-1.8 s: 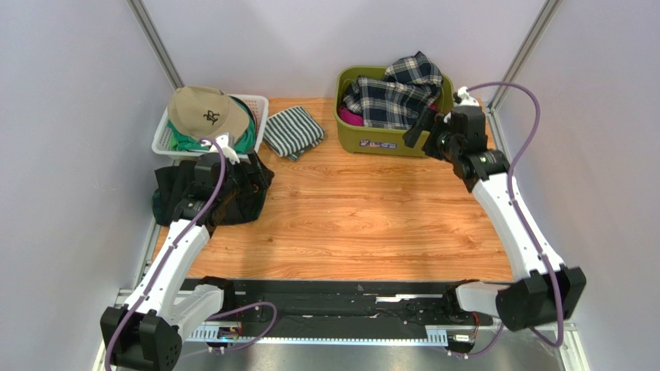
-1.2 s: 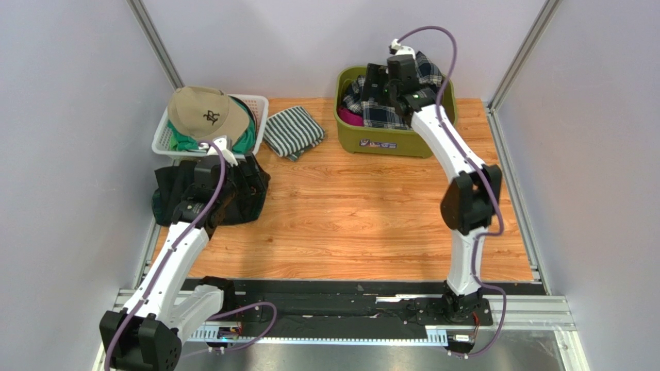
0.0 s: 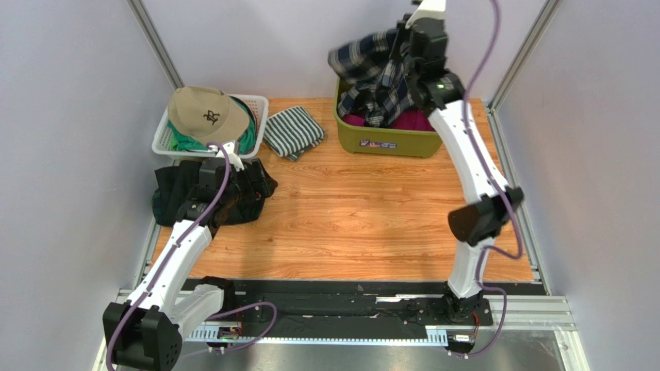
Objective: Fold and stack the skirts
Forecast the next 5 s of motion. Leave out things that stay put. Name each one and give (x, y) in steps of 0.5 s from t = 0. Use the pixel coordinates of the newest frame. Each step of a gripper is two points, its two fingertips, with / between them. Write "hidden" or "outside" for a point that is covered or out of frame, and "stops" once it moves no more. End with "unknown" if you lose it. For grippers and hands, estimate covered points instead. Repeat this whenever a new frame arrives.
navy plaid skirt: (378, 76) (359, 91) (349, 187) (362, 217) stops
left gripper: (277, 185)/(257, 199) (280, 185)/(258, 200) (278, 186)/(257, 202) (282, 200)/(259, 213) (289, 211)/(264, 222) (295, 220)/(267, 230) (295, 220)/(267, 230) (296, 220)/(267, 230) (297, 220)/(268, 230) (298, 220)/(269, 230) (308, 223)/(280, 232)
right gripper: (400, 55)/(405, 59) (406, 31)/(411, 38) (362, 105)/(367, 111) (360, 169)/(368, 172) (347, 175)/(364, 177) (339, 185)/(363, 188) (344, 209)/(366, 214) (331, 218)/(354, 223) (330, 219)/(348, 225) (339, 217)/(345, 221) (349, 179)/(354, 183)

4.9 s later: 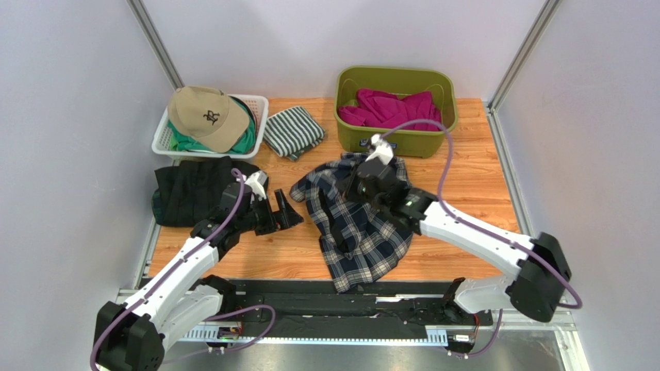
navy plaid skirt: (360, 218) (376, 199) (380, 192) (382, 190) (381, 187) (355, 178) (346, 175) (354, 151) (359, 182) (355, 221) (352, 229)
left gripper: (302, 222)/(273, 232) (331, 229)/(305, 234) (334, 234)/(312, 239) (340, 234)/(326, 236) (336, 214)/(328, 217) (306, 181)/(302, 183) (278, 149)/(273, 152) (283, 126)/(279, 130) (301, 200)/(294, 210) (298, 271)/(278, 267) (292, 296)/(270, 288)
right gripper: (345, 192)/(351, 196) (363, 130)/(367, 136) (369, 123)/(373, 129) (370, 126)/(374, 132) (379, 124)/(383, 130) (394, 134)/(398, 140) (407, 147)/(411, 152) (419, 131)/(423, 137) (428, 198)/(437, 206) (429, 235)/(451, 251) (416, 238)/(437, 256)

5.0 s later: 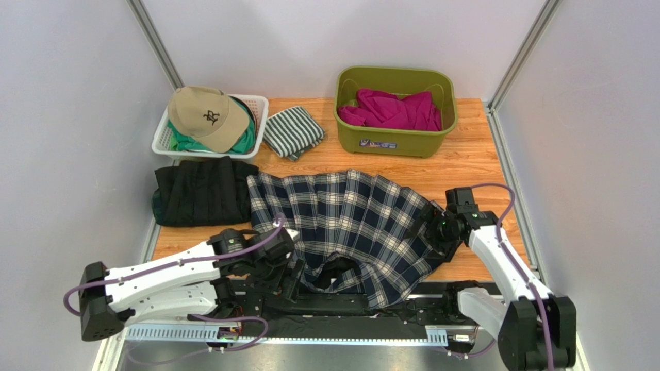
navy plaid skirt: (352, 230) (360, 212) (368, 202) (374, 204) (372, 207) (367, 206) (366, 208) (368, 212) stops
left gripper: (292, 298)/(269, 290) (305, 265)/(284, 260) (311, 253)/(290, 248) (314, 252)/(290, 246) (333, 250)/(309, 244) (326, 246)/(305, 244) (314, 248)/(291, 247) (308, 266)/(286, 266) (310, 278)/(298, 278) (309, 274)/(302, 274) (302, 267)/(296, 268)
right gripper: (415, 238)/(435, 257) (421, 203)/(440, 219) (432, 176)/(450, 195) (441, 168)/(459, 190) (451, 179)/(469, 202) (422, 200)/(442, 220) (405, 225)/(425, 246) (417, 233)/(440, 255) (424, 244)/(445, 264) (427, 261)/(438, 271) (431, 265)/(437, 270)

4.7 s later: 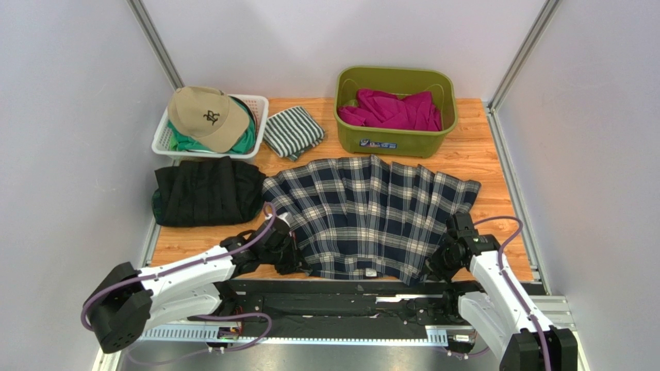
navy plaid skirt: (369, 217) (368, 216) (368, 218) (367, 219) (375, 216) (379, 214) (379, 214) (378, 215) (369, 217) (352, 225) (356, 220)
left gripper: (307, 270)/(301, 271) (300, 265)/(293, 266) (311, 253)/(290, 253) (331, 250)/(303, 247) (346, 248)/(320, 245) (306, 223)/(283, 230) (281, 213)/(265, 223) (281, 207)/(273, 211) (275, 198)/(270, 202) (262, 185)/(258, 189) (332, 169)/(327, 172)
right gripper: (428, 267)/(434, 272) (433, 263)/(439, 269) (423, 237)/(441, 252) (409, 224)/(433, 243) (421, 209)/(445, 228) (362, 231)/(386, 239) (297, 261)/(317, 281) (308, 272)/(320, 282) (311, 274)/(318, 279) (298, 267)/(305, 271) (343, 268)/(349, 272)

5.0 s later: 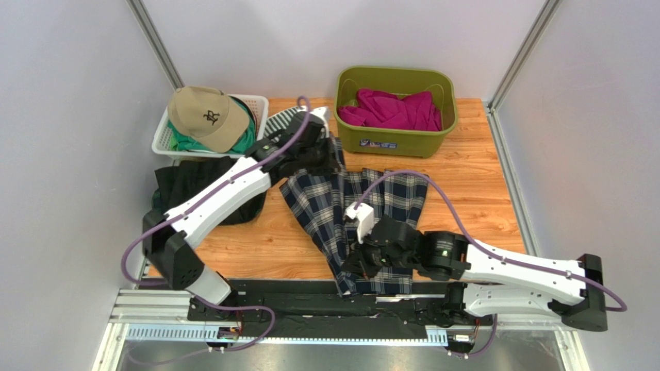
navy plaid skirt: (357, 220) (370, 225) stops
left gripper: (339, 168)/(334, 170) (389, 176)/(384, 177) (405, 189)/(397, 188) (421, 190)/(396, 186) (406, 189)/(383, 183) (353, 215)/(331, 211) (353, 209)/(332, 206) (347, 204)/(327, 202) (348, 198)/(326, 195) (350, 187)/(326, 184) (351, 202)/(330, 197)
right gripper: (348, 268)/(354, 272) (384, 268)/(389, 272) (394, 272)/(402, 275) (399, 282)/(420, 282) (394, 253)/(418, 255) (409, 212)/(431, 223) (401, 197)/(425, 207) (384, 198)/(409, 204) (385, 194)/(410, 199) (391, 210)/(414, 215) (375, 256)/(400, 256)

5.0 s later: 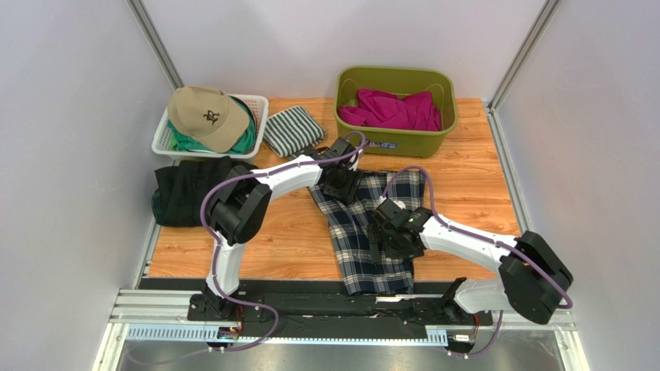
navy plaid skirt: (373, 228) (350, 222) (340, 238) (340, 238) (346, 230) (351, 215) (353, 211) (353, 211) (352, 209) (348, 209) (345, 209)
left gripper: (351, 202)/(330, 197) (317, 222)/(295, 221) (324, 238)/(300, 236) (299, 252)/(274, 251) (297, 245)/(288, 244) (303, 226)/(294, 224) (303, 233)/(282, 233) (308, 246)/(296, 247) (305, 228)/(297, 229) (293, 225)/(284, 225) (290, 223)/(272, 224)
right gripper: (374, 258)/(399, 258) (376, 228)/(400, 226) (387, 217)/(409, 219) (394, 247)/(419, 257) (407, 239)/(423, 247) (412, 217)/(434, 228) (411, 224)/(434, 235) stops

